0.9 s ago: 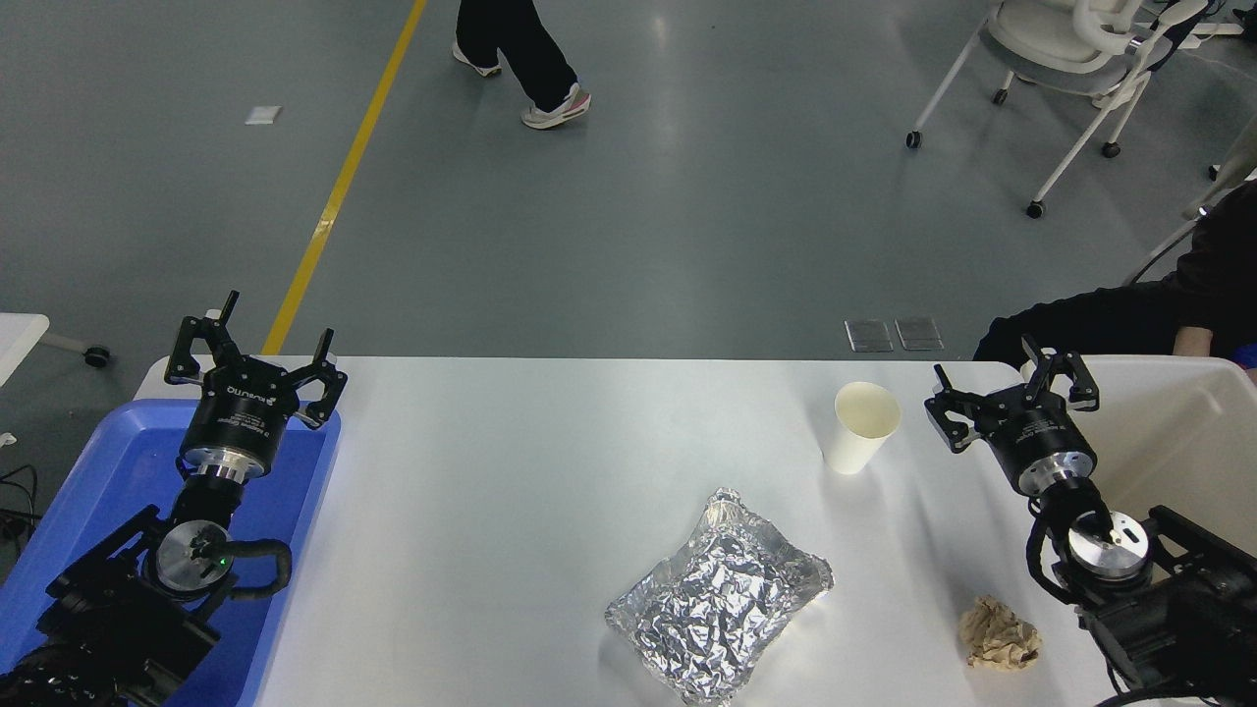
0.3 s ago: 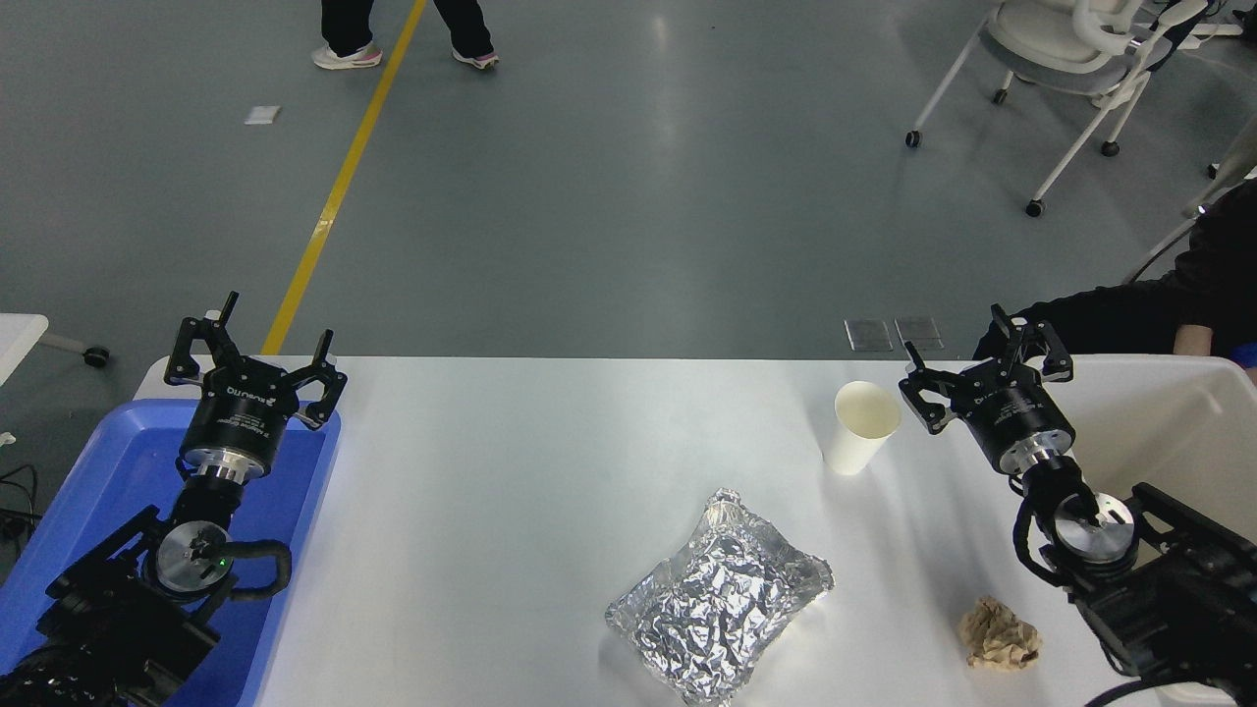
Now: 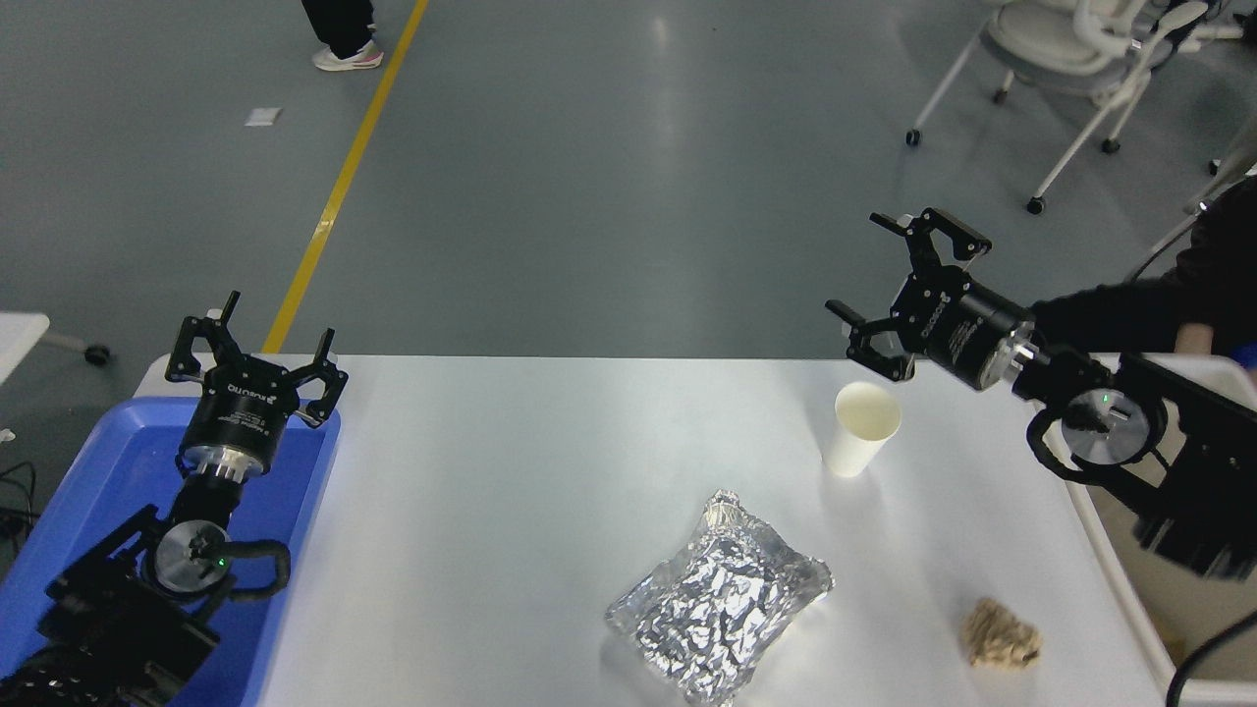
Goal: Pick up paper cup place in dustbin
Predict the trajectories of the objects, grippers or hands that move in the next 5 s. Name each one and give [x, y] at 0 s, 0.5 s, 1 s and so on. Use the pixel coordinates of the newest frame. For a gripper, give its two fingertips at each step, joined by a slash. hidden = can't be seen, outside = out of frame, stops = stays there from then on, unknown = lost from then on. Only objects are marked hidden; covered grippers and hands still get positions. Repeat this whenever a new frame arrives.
robot's right gripper: [878, 224]/[831, 301] [784, 270]/[827, 337] [794, 377]/[884, 397] [826, 393]/[940, 399] [825, 400]/[947, 406] [859, 371]/[965, 364] [880, 340]/[966, 335] [858, 374]/[933, 378] [859, 413]/[925, 422] [895, 432]/[895, 432] [890, 410]/[890, 410]

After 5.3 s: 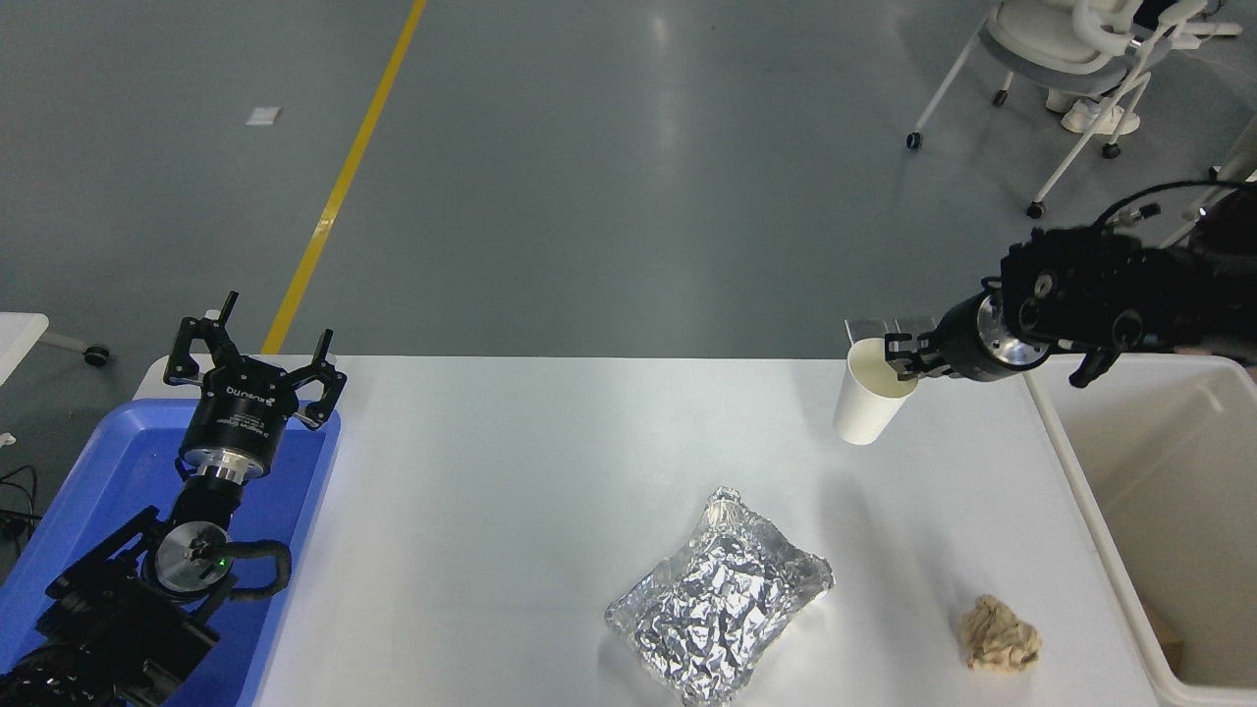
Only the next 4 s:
white paper cup: [872, 391] [889, 306] [996, 239] [1251, 290] [1252, 426] [1184, 499] hidden hidden hidden
robot's right gripper: [907, 380]/[907, 380] [932, 272]/[932, 272] [1029, 215]/[1029, 215] outside outside [1204, 487]/outside [1189, 476]/outside [1071, 326]/[1162, 353] [880, 302]/[979, 308]

